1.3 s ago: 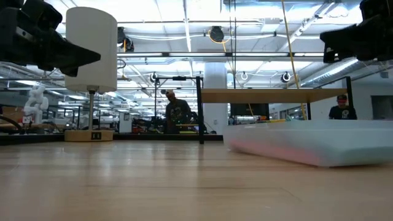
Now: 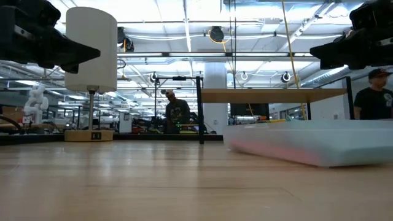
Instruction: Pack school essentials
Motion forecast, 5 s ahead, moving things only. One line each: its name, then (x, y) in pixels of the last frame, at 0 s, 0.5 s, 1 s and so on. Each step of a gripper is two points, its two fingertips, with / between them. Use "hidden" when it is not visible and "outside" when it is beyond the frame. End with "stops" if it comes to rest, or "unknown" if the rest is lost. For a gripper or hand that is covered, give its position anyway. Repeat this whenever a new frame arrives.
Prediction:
robot's left gripper: (100, 51)/(100, 51) (88, 39)/(88, 39) (82, 39)/(82, 39) (86, 43)/(86, 43) (89, 46)/(89, 46) (90, 47)/(90, 47) (96, 52)/(96, 52) (96, 51)/(96, 50) stops

